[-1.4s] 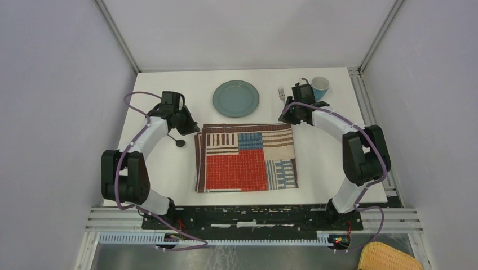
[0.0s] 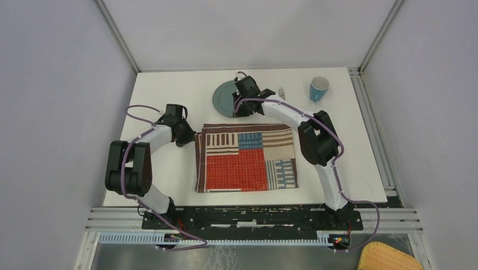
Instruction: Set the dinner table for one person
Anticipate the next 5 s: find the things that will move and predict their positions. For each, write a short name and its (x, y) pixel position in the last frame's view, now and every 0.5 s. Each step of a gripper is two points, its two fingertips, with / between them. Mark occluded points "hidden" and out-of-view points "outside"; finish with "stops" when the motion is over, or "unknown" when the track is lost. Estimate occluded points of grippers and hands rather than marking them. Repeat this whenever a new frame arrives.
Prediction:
robot's left gripper: (195, 138)/(195, 138) (195, 139)/(195, 139) (195, 139)/(195, 139) (195, 139)/(195, 139) (195, 139)/(195, 139) (196, 138)/(196, 138) (196, 138)/(196, 138) (186, 113)/(186, 113) (189, 123)/(189, 123) (193, 128)/(193, 128) (191, 139)/(191, 139)
robot's right gripper: (234, 116)/(235, 116) (227, 118)/(227, 118) (223, 122)/(223, 122) (222, 122)/(222, 122) (221, 122)/(221, 122) (215, 130)/(215, 130) (215, 133)/(215, 133) (213, 134)/(213, 134) (217, 131)/(220, 130) (218, 126)/(220, 126) (221, 129)/(221, 129)

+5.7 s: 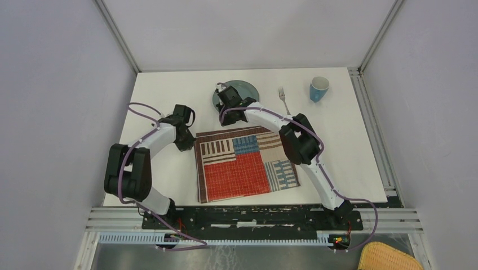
robot's left gripper: (190, 148)/(190, 148) (191, 148)/(191, 148) (193, 146)/(193, 146) (194, 144)/(194, 144) (195, 140)/(195, 140) (195, 138)/(195, 138) (188, 116)/(188, 116) (195, 142)/(195, 142) stops
robot's right gripper: (222, 124)/(222, 124) (221, 124)/(221, 124) (219, 128)/(219, 128) (215, 130)/(215, 130) (216, 133)/(216, 133) (217, 132)/(218, 132) (225, 121)/(230, 120) (244, 133)/(248, 132) (273, 120)/(278, 121) (279, 123)/(284, 124) (284, 126)/(289, 127)

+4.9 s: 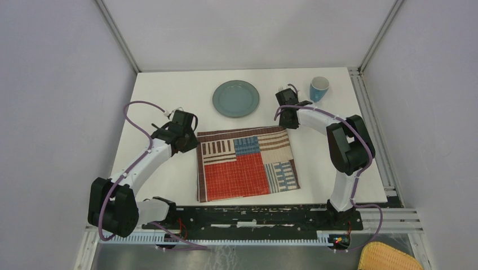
robot's left gripper: (195, 145)/(195, 145) (195, 145)/(195, 145) (194, 145)/(194, 145) (194, 145)/(194, 145) (194, 145)/(194, 145) (195, 146)/(195, 146) (196, 143)/(196, 143) (202, 128)/(202, 128) stops
robot's right gripper: (284, 126)/(289, 127) (284, 125)/(286, 126) (286, 126)/(286, 126) (288, 128)/(288, 128) (284, 126)/(286, 127) (265, 117)/(268, 117) (263, 118)/(263, 118) (255, 134)/(255, 134) (239, 142)/(239, 142) (222, 150)/(222, 150) (218, 157)/(218, 157)

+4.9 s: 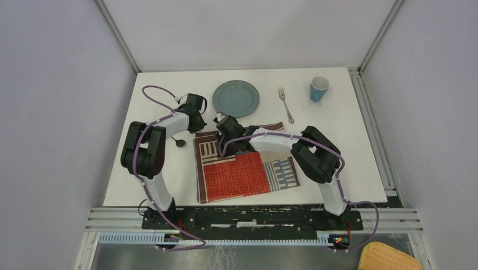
robot's left gripper: (199, 129)/(199, 129) (200, 130)/(200, 130) (200, 135)/(200, 135) (200, 135)/(200, 135) (200, 135)/(200, 135) (200, 135)/(200, 135) (199, 136)/(199, 136) (190, 126)/(190, 126) (186, 126)/(186, 126) (187, 139)/(187, 139) (188, 144)/(188, 144)
robot's right gripper: (219, 156)/(219, 156) (216, 156)/(216, 156) (214, 156)/(214, 156) (214, 155)/(214, 155) (218, 150)/(218, 150) (221, 145)/(221, 145) (219, 143)/(219, 143) (221, 141)/(221, 141) (220, 135)/(220, 135) (215, 128)/(215, 128) (219, 125)/(219, 125)

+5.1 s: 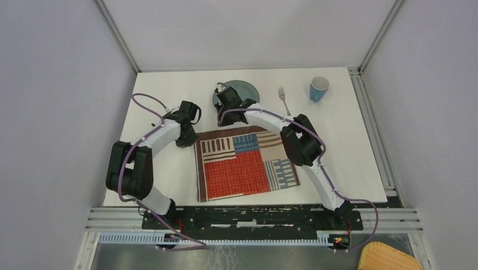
robot's left gripper: (190, 145)/(190, 145) (192, 146)/(192, 146) (193, 144)/(193, 144) (192, 143)/(192, 143) (192, 142)/(192, 142) (192, 141)/(192, 141) (189, 134)/(189, 134) (180, 114)/(180, 114) (191, 152)/(191, 152) (196, 157)/(196, 157) (205, 157)/(205, 157)
robot's right gripper: (220, 124)/(220, 124) (222, 123)/(222, 123) (220, 124)/(220, 124) (216, 126)/(216, 126) (214, 132)/(214, 132) (214, 133)/(214, 133) (214, 133)/(216, 132) (225, 117)/(230, 116) (253, 142)/(257, 141) (262, 153)/(267, 152) (257, 163)/(261, 163)

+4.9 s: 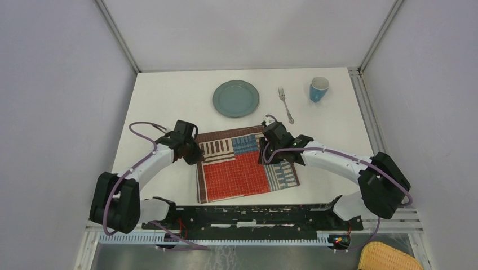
patchwork cloth placemat: (244, 162) (244, 162) (244, 162) (244, 162) (244, 162) (244, 162) (245, 159) (246, 154) (248, 150) stops
robot's left gripper: (204, 158)/(204, 158) (208, 160)/(208, 160) (208, 161)/(208, 161) (207, 160)/(207, 160) (206, 159)/(206, 159) (206, 159)/(206, 159) (205, 157)/(205, 157) (199, 135)/(199, 135) (197, 137)/(197, 137) (201, 140)/(201, 140) (207, 147)/(207, 147)
robot's right gripper: (258, 162)/(262, 162) (246, 171)/(247, 170) (235, 190)/(235, 190) (236, 205)/(236, 205) (229, 206)/(229, 206) (225, 202)/(225, 202) (223, 200)/(223, 200) (217, 193)/(217, 193) (218, 178)/(218, 178) (246, 175)/(248, 174) (273, 183)/(273, 183)

